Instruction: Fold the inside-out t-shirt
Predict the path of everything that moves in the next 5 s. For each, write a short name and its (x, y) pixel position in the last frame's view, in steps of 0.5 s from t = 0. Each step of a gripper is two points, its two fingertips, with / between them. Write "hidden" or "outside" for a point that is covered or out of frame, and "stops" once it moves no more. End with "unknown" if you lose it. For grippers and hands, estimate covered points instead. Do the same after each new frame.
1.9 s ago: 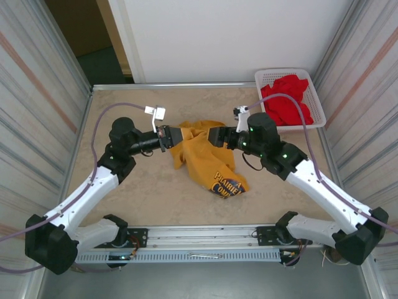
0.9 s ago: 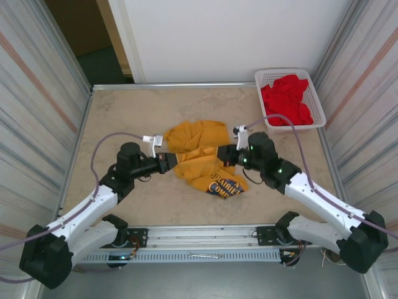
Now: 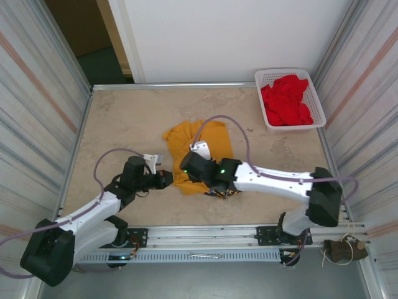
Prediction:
orange t-shirt: (200, 157) (200, 157) (203, 151) (206, 145) (190, 133) (186, 134) (206, 161) (209, 160) (209, 157) (208, 156) (201, 163)
robot's left gripper: (176, 177)/(176, 177) (175, 176)/(176, 176) (176, 175)/(176, 175) (174, 113)/(174, 113) (168, 63)/(168, 63) (193, 78)/(198, 74) (171, 133)/(182, 131) (174, 184)/(188, 188) (185, 183)/(186, 184) (180, 146)/(180, 146) (161, 140)/(171, 138)
robot's right gripper: (192, 167)/(203, 164) (195, 177)/(203, 174) (205, 170)/(205, 169) (227, 118)/(227, 118) (217, 110)/(217, 110) (241, 99)/(241, 99) (216, 143)/(233, 146) (224, 185)/(240, 189) (225, 186)/(225, 186) (238, 146)/(238, 146) (237, 148)/(249, 151)

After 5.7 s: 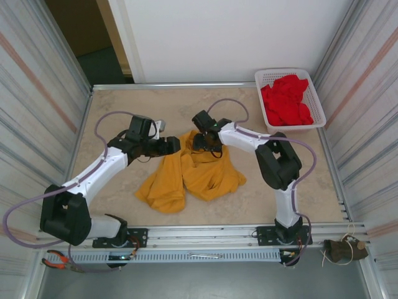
orange t-shirt: (192, 173) (193, 169) (194, 167) (193, 172) (196, 170) (202, 164) (206, 159) (207, 160) (207, 162) stops
robot's left gripper: (168, 149)/(180, 147) (167, 148)/(180, 145) (175, 134)/(188, 133) (191, 138)/(205, 140) (206, 146)/(206, 146) (205, 127)/(205, 127) (204, 133)/(205, 133) (200, 135)/(200, 135) (187, 139)/(195, 140) (199, 139)/(207, 144) (213, 144)/(217, 146)
robot's right gripper: (198, 147)/(212, 147) (206, 148)/(206, 148) (205, 124)/(205, 124) (209, 133)/(209, 133) (221, 134)/(221, 134) (228, 140)/(238, 142) (218, 140)/(230, 140) (218, 135)/(218, 135) (224, 140)/(224, 140) (221, 142)/(221, 142) (221, 143)/(221, 143)

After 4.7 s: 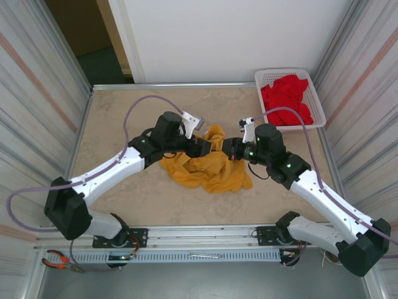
robot's left gripper: (202, 140)/(211, 146) (216, 143)/(216, 143) (205, 144)/(206, 144) (206, 145)/(207, 145) (196, 137)/(201, 137) (195, 149)/(200, 150) (204, 159)/(209, 160) (208, 159)/(209, 159) (201, 147)/(201, 147) (198, 143)/(198, 143) (199, 143)/(199, 143)
robot's right gripper: (220, 143)/(220, 143) (222, 143)/(227, 144) (213, 159)/(228, 160) (212, 150)/(222, 150) (213, 152)/(213, 152) (214, 155)/(214, 155) (214, 155)/(214, 155) (214, 155)/(214, 155) (223, 148)/(223, 148) (225, 149)/(233, 149) (206, 148)/(218, 146)

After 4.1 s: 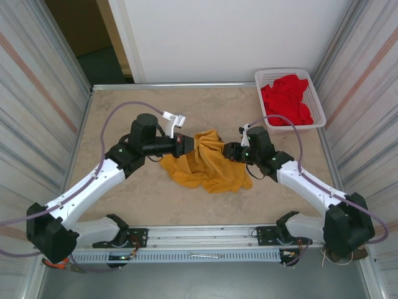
robot's left gripper: (199, 143)/(199, 143) (198, 143)/(198, 143) (199, 144)/(199, 144) (193, 143)/(193, 143) (193, 148)/(199, 151) (202, 158)/(208, 161) (207, 141)/(207, 141) (205, 134)/(205, 134) (205, 134)/(205, 134) (204, 133)/(204, 133) (194, 141)/(202, 142)
robot's right gripper: (223, 149)/(228, 150) (221, 147)/(231, 146) (211, 146)/(213, 146) (220, 148)/(221, 148) (218, 149)/(218, 148) (218, 148)/(218, 148) (218, 144)/(228, 145) (225, 149)/(230, 149) (203, 148)/(209, 146) (210, 136)/(210, 136) (221, 121)/(221, 121)

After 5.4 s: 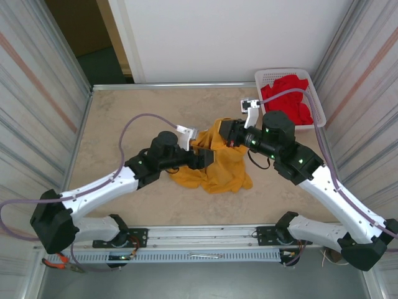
orange t-shirt: (211, 159) (211, 158) (209, 159) (208, 160) (208, 166) (208, 166) (209, 162) (210, 166) stops
robot's left gripper: (205, 151)/(216, 155) (187, 146)/(197, 149) (210, 142)/(222, 149) (213, 142)/(213, 142) (211, 145)/(212, 145) (210, 144)/(210, 144) (187, 134)/(194, 136) (188, 133)/(197, 136) (211, 138)/(221, 142) (218, 135)/(219, 135) (208, 130)/(208, 130)
robot's right gripper: (218, 122)/(218, 122) (223, 120)/(223, 120) (215, 124)/(215, 124) (230, 122)/(234, 123) (230, 132)/(239, 134) (226, 139)/(226, 139) (236, 119)/(237, 119) (226, 133)/(226, 133) (225, 139)/(225, 139) (239, 140)/(239, 140) (239, 146)/(246, 148)

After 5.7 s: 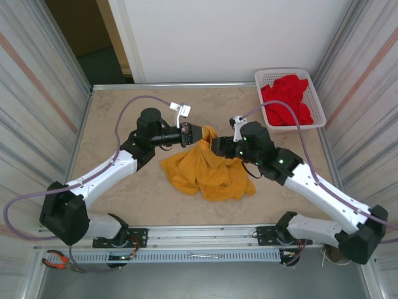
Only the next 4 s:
robot's left gripper: (208, 132)/(208, 132) (197, 136)/(204, 138) (197, 159)/(208, 165) (197, 161)/(206, 164) (207, 158)/(207, 158) (197, 119)/(202, 121) (213, 154)/(224, 161) (207, 152)/(212, 154) (198, 141)/(198, 141)
robot's right gripper: (213, 141)/(224, 139) (222, 135)/(222, 135) (215, 144)/(215, 144) (214, 144)/(214, 144) (214, 143)/(214, 143) (231, 123)/(231, 123) (216, 133)/(217, 133) (210, 139)/(210, 139) (218, 134)/(218, 134)

